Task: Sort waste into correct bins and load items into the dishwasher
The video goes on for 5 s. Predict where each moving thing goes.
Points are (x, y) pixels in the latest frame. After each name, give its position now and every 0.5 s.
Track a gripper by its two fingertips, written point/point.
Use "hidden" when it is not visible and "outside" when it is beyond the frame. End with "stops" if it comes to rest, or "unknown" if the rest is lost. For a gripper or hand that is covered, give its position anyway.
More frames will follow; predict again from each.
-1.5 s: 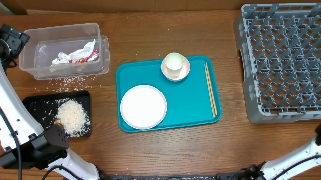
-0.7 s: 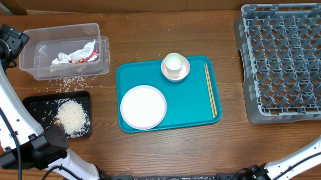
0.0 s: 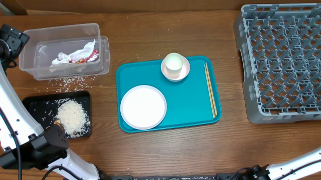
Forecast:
white cup: (174, 64) (174, 64) (174, 64) (174, 64) (174, 64) (174, 64) (174, 64) (174, 64) (174, 64) (174, 64) (223, 46)
robot's right gripper: outside outside outside outside outside outside/(252, 10) (174, 54)/(190, 54) (160, 66)/(173, 63) (163, 63)/(169, 62) (165, 64)/(170, 64) (171, 57)/(171, 57)

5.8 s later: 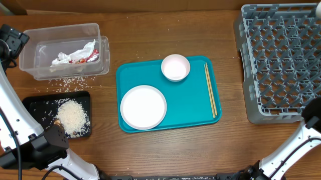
white cup: (319, 10) (314, 39) (314, 50) (314, 54) (313, 55) (313, 57) (315, 68) (315, 73) (315, 73) stops
robot's right gripper: outside outside outside outside outside outside outside outside (313, 62)/(313, 62) outside outside

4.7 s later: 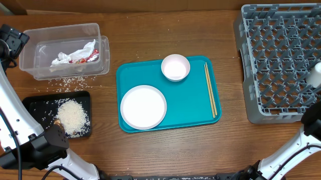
small pink bowl: (176, 68) (176, 68) (176, 68) (176, 68) (176, 68) (176, 68) (177, 64) (200, 43) hidden (318, 27) (318, 30)
robot's right gripper: outside outside outside outside (200, 27)/(221, 32) (160, 63)/(173, 61) (163, 72)/(170, 70) (175, 44)/(175, 44) outside outside outside

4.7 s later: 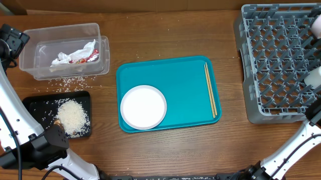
small pink bowl: (318, 27) (318, 32) (318, 38) (318, 42) (318, 44) stops
robot's right gripper: outside outside outside outside outside outside (234, 40)/(252, 49) (203, 86)/(215, 86) (204, 91)/(212, 91) (202, 92)/(210, 92) (202, 93)/(209, 92)

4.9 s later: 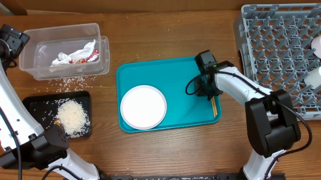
wooden chopstick: (210, 91) (210, 91) (210, 91) (210, 91) (210, 88) (214, 78) (218, 67) hidden hidden hidden hidden
robot's right gripper: (202, 92)/(209, 92) (201, 85)/(208, 85) (204, 86)/(212, 85) (204, 88)/(212, 87) (202, 90)/(208, 90) (204, 91)/(205, 91) (218, 59)/(218, 59) (269, 31)/(270, 31) (259, 40)/(267, 39) (238, 42)/(250, 44) (204, 73)/(217, 73)

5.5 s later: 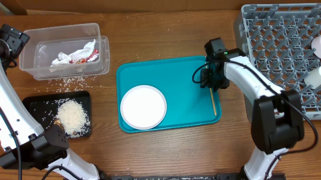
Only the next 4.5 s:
wooden chopstick: (211, 89) (208, 89) (220, 58) (243, 50) (262, 44) hidden hidden hidden hidden hidden
white plate: (143, 107) (143, 107) (143, 107) (143, 107) (143, 107) (143, 107) (143, 107) (143, 107) (149, 100) (174, 65)
robot's right gripper: (203, 86)/(215, 86) (206, 88)/(209, 89) (219, 62)/(219, 62) (263, 29)/(263, 29) (262, 40)/(266, 39) (246, 33)/(258, 36) (180, 73)/(195, 74) (161, 107)/(171, 107) (163, 107)/(170, 108) (188, 78)/(188, 78)

